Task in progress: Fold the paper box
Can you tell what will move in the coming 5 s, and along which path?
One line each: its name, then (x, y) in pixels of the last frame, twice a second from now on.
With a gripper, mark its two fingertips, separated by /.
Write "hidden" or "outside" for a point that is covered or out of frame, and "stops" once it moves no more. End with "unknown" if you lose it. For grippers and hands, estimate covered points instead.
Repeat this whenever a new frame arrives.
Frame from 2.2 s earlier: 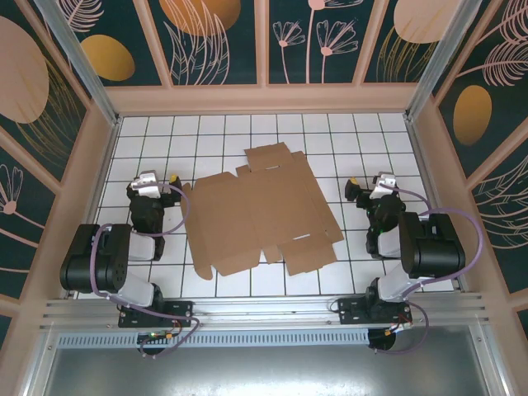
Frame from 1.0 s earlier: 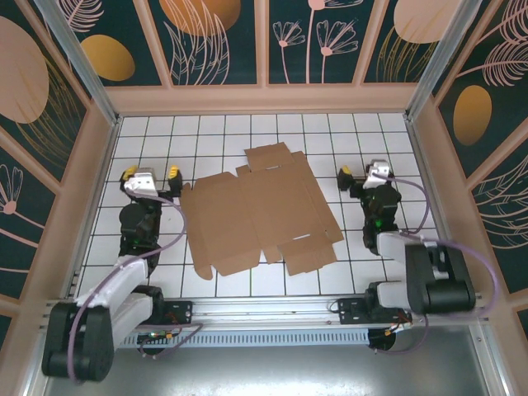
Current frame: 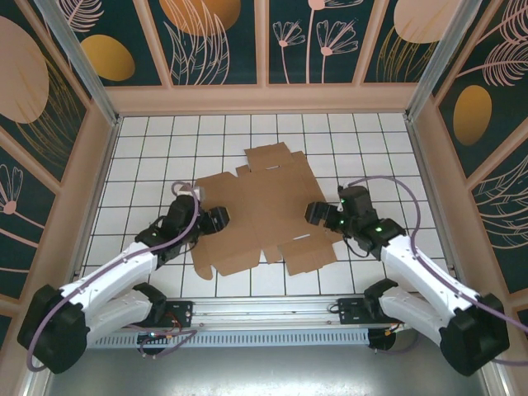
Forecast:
brown cardboard box blank: (259, 211) (258, 211) (254, 211) (254, 208) (254, 206) (254, 203) (253, 204) (255, 197) (257, 191) (256, 188) (256, 186)
robot's left gripper: (210, 216)/(225, 212) (231, 230)/(231, 230) (246, 208)/(246, 208) (237, 205)/(238, 205) (231, 220)/(231, 220) (227, 218)/(227, 218) (227, 219)/(227, 219) (253, 202)/(266, 210) (269, 233)/(278, 254) (275, 228)/(279, 245) (278, 233)/(278, 233)
robot's right gripper: (310, 211)/(336, 218) (311, 230)/(336, 239) (296, 241)/(318, 248) (305, 240)/(327, 249) (300, 242)/(316, 250) (299, 240)/(306, 248) (300, 241)/(301, 244) (303, 238)/(303, 239) (303, 232)/(303, 233) (303, 231)/(303, 231) (304, 227)/(304, 228)

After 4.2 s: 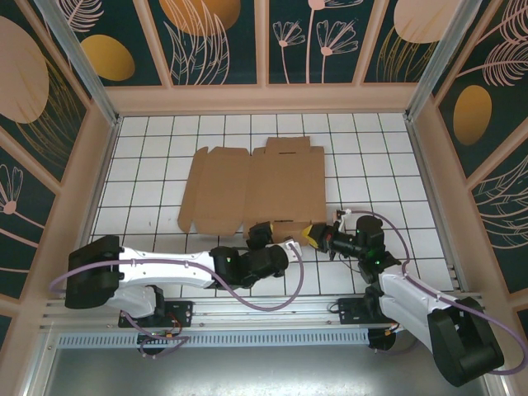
brown cardboard box blank: (257, 190) (256, 187) (255, 185) (258, 185) (274, 193) (289, 202) (299, 210) (287, 215) (276, 220) (270, 222) (269, 222)
robot's left gripper: (271, 227)/(279, 249) (276, 229)/(279, 237) (278, 233)/(278, 233) (279, 214)/(279, 214) (270, 123)/(270, 124) (229, 196)/(229, 196) (230, 194)/(230, 194) (219, 199)/(220, 199) (219, 168)/(234, 163) (243, 196)/(243, 196) (244, 231)/(245, 231)
robot's right gripper: (303, 232)/(303, 232) (303, 229)/(303, 229) (304, 227)/(304, 228) (326, 155)/(334, 168) (397, 89)/(416, 101) (323, 175)/(344, 183) (302, 211)/(325, 214) (308, 233)/(312, 232) (272, 238)/(273, 238) (300, 199)/(300, 199) (309, 205)/(310, 205)

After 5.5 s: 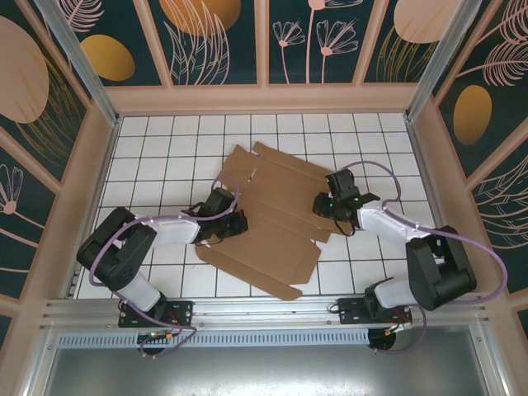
brown cardboard box blank: (269, 219) (262, 215) (256, 211) (257, 211) (257, 210) (257, 210) (257, 210) (256, 212) (257, 215) (261, 210) (261, 207)
robot's left gripper: (246, 226)/(246, 226) (252, 229)/(252, 229) (262, 159)/(262, 159) (261, 179)/(261, 179) (261, 178)/(262, 178) (262, 178)/(262, 178) (262, 178)/(262, 178) (261, 179)/(261, 179) (262, 182)/(263, 182) (262, 185)/(262, 185) (256, 160)/(258, 158)
robot's right gripper: (317, 206)/(325, 208) (298, 195)/(304, 196) (289, 190)/(296, 190) (296, 149)/(313, 154) (298, 150)/(316, 157) (290, 148)/(305, 155) (275, 145)/(291, 151) (279, 146)/(296, 151) (279, 177)/(286, 179) stops

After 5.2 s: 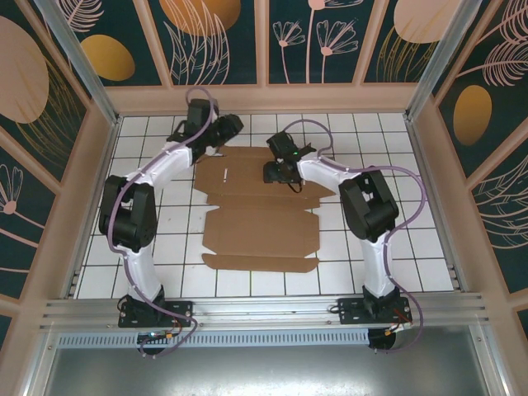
robot's left gripper: (233, 130)/(240, 125) (211, 139)/(226, 131) (211, 143)/(227, 136) (216, 150)/(229, 144) (228, 147)/(238, 140) (233, 149)/(242, 141) (215, 143)/(226, 136) (244, 169)/(254, 164) (255, 189)/(266, 183) stops
robot's right gripper: (270, 177)/(288, 176) (264, 185)/(284, 181) (263, 186)/(284, 182) (264, 186)/(283, 182) (263, 186)/(283, 182) (263, 186)/(282, 182) (263, 186)/(281, 181) (268, 180)/(286, 177) (305, 196)/(326, 200) (305, 202)/(323, 208) (294, 196)/(308, 202)

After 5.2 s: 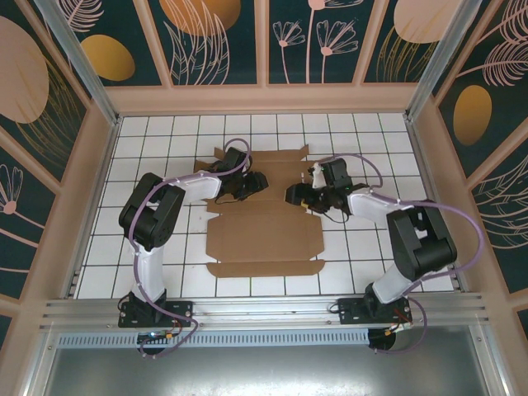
brown cardboard box blank: (263, 211) (265, 210) (265, 210) (262, 207) (262, 207) (261, 206) (260, 204) stops
robot's left gripper: (254, 191)/(265, 186) (254, 191)/(265, 186) (253, 191)/(264, 185) (237, 171)/(250, 163) (185, 215)/(203, 203) (189, 216)/(206, 205) (206, 211)/(217, 201) (221, 207)/(232, 199) (201, 176)/(215, 167) (178, 169)/(197, 161) (193, 171)/(201, 168)
robot's right gripper: (286, 198)/(301, 203) (288, 181)/(303, 184) (275, 205)/(290, 205) (276, 208)/(290, 205) (276, 208)/(290, 206) (275, 207)/(290, 206) (274, 206)/(288, 204) (272, 204)/(286, 202) stops

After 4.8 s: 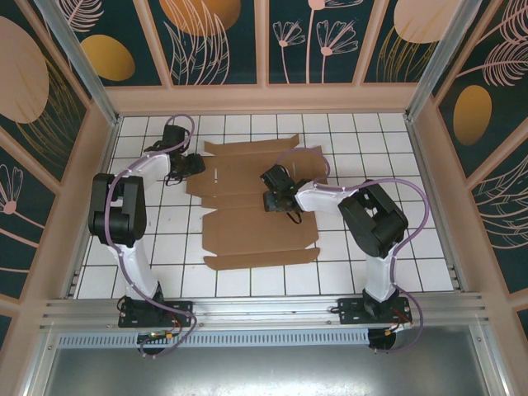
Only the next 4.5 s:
robot's left gripper: (186, 171)/(199, 167) (196, 168)/(198, 167) (198, 166)/(199, 165) (213, 160)/(218, 158) (226, 168)/(239, 162) (231, 171)/(242, 166) (234, 143)/(244, 139) (249, 175)/(255, 172) (250, 181)/(253, 178) (251, 180)/(254, 178)
robot's right gripper: (271, 203)/(285, 201) (270, 202)/(284, 200) (270, 202)/(284, 200) (269, 201)/(283, 199) (268, 201)/(282, 198) (268, 201)/(282, 198) (266, 202)/(283, 201) (287, 172)/(305, 176) (325, 162)/(342, 172) (312, 171)/(320, 177)

